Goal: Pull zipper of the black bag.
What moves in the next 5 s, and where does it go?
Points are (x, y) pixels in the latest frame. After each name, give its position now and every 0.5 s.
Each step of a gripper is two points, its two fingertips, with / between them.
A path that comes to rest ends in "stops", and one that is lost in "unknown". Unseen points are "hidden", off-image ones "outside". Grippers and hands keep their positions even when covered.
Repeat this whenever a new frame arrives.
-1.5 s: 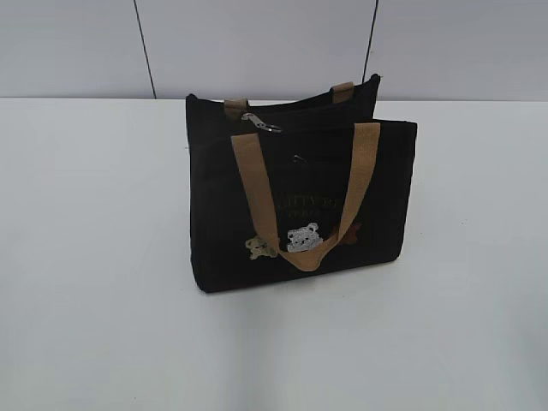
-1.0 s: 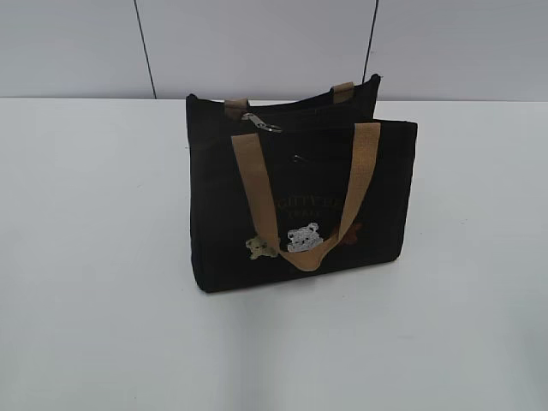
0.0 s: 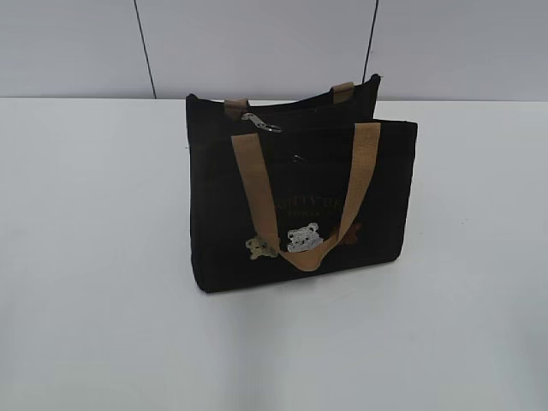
robot's left gripper: outside outside outside outside (21, 85)/(67, 93) (120, 106)/(140, 127) (186, 115)/(193, 137) (205, 116)/(212, 136) (207, 118)/(211, 130) (209, 126)/(209, 127) (209, 123)/(210, 124)

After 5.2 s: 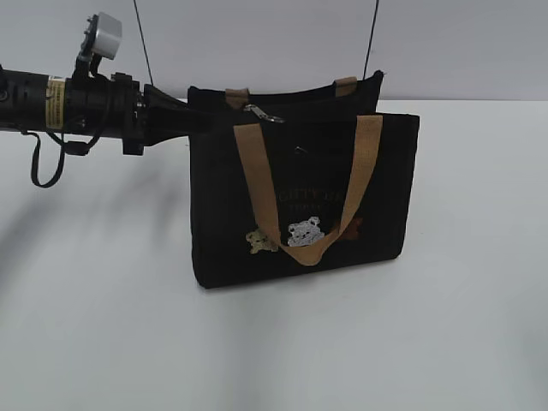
robot's right gripper: outside outside outside (447, 110)/(474, 68) (316, 91)/(334, 42) (274, 125)/(287, 75) (275, 140)/(284, 97) (276, 134)/(281, 110) (276, 133)/(280, 111) (276, 134)/(279, 120) (278, 125)/(278, 125)

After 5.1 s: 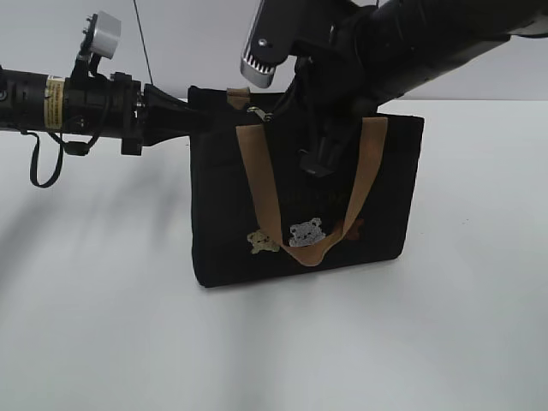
silver zipper pull: (265, 115) (263, 104) (268, 108) (309, 94) (368, 82) (385, 85) (375, 103) (370, 109) stops
robot's left gripper: (210, 121)/(211, 122) (212, 122)/(212, 123) (211, 122)/(212, 124) (211, 122)/(212, 123) (211, 122)/(212, 123) (211, 122)/(212, 123) (210, 116)/(213, 125) (198, 92)/(202, 103) (103, 37)/(126, 41) (14, 44)/(44, 42) outside/(3, 89)
robot's right gripper: (279, 122)/(279, 122) (274, 86)/(274, 86) (276, 101)/(276, 101) (333, 86)/(333, 86) (400, 68)/(400, 68) (403, 69)/(403, 69) (390, 78)/(415, 67) (405, 57)/(441, 45) (439, 61)/(478, 47) (451, 72)/(489, 58) (454, 81)/(492, 67)

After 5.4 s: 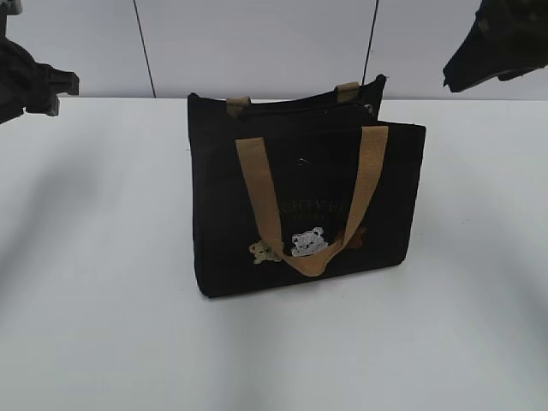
robot's left gripper: (22, 108)/(55, 109) outside/(11, 164) outside outside stops
robot's right gripper: (455, 82)/(496, 73) (535, 121)/outside outside outside outside stops

